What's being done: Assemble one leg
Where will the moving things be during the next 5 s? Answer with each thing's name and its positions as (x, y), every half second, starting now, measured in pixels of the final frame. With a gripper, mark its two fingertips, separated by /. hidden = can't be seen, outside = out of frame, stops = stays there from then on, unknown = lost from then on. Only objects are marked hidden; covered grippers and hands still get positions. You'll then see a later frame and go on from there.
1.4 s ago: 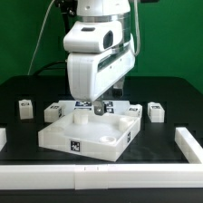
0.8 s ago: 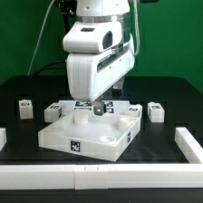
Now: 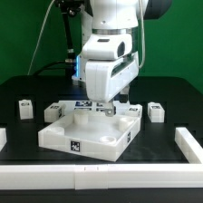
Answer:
white square tabletop: (91, 134) (91, 134) (91, 134) (91, 134) (88, 136) (89, 137) (110, 139) (113, 140) (135, 145) (142, 147) (142, 147)
gripper: (112, 114)/(122, 103) (108, 121)/(118, 110) (102, 128)/(113, 117) (104, 127)/(111, 120) (107, 124)/(108, 123) (105, 124)/(106, 123) (111, 128)/(111, 127) (114, 128)/(113, 127) (133, 131)/(133, 130) (139, 133)/(138, 131) (141, 138)/(136, 127)

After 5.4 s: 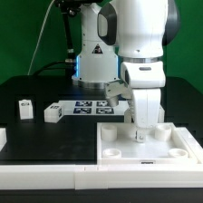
gripper: (141, 139)/(136, 126) (142, 117)/(142, 108) (138, 116)/(148, 108) (139, 112)/(164, 107) (143, 110)/(171, 107) (145, 107)/(172, 105) (145, 103)/(172, 101) (147, 108)/(173, 106) (147, 112)/(172, 110) (147, 112)/(168, 110) (152, 111)/(163, 110)

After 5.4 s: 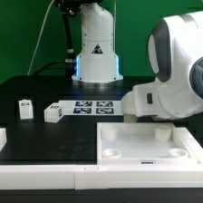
white table leg: (157, 111) (161, 97) (164, 96) (168, 96) (172, 94) (169, 101) (170, 103) (171, 112) (172, 120) (180, 126) (183, 132)
gripper: (153, 108)/(164, 107) (157, 92)/(168, 91) (160, 98)/(172, 97) (163, 86)/(176, 85) (164, 91)/(178, 90) (165, 95)/(180, 93) (163, 99)/(178, 97) (163, 113)/(179, 110) (163, 116)/(179, 114) (171, 120)/(186, 118) (175, 127)/(190, 124)

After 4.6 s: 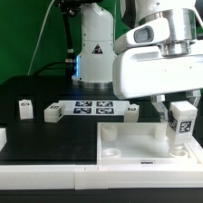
white table leg: (181, 127) (184, 134) (185, 134) (186, 134) (186, 134) (186, 134) (186, 134) (186, 135) (186, 135) (186, 135) (184, 135)
gripper: (172, 121)/(187, 118) (175, 129)/(190, 126) (173, 130)/(189, 128) (164, 131)/(197, 127) (164, 131)/(198, 126) (169, 124)/(201, 118) (163, 118)/(199, 111) (168, 120)/outside (171, 123)/outside (178, 121)/(195, 118) (176, 121)/(195, 119)

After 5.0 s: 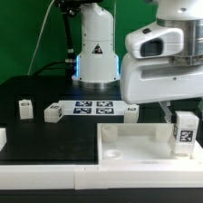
gripper: (176, 121)/(195, 119) (177, 118)/(195, 121) (178, 117)/(200, 122) (169, 122)/outside (170, 128)/outside (175, 127)/(197, 120) (177, 126)/(192, 122) (171, 124)/(190, 124) (179, 124)/(194, 128) (177, 121)/(201, 128) (167, 124)/outside

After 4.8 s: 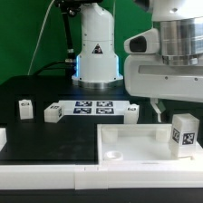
gripper: (168, 122)/outside (167, 126)/outside (173, 127)/(198, 122) (176, 124)/(194, 123) (177, 123)/(194, 127) (179, 122)/(192, 127) (169, 120)/outside (165, 126)/outside (168, 129)/(201, 123) (177, 127)/(193, 125) (173, 126)/(191, 128)

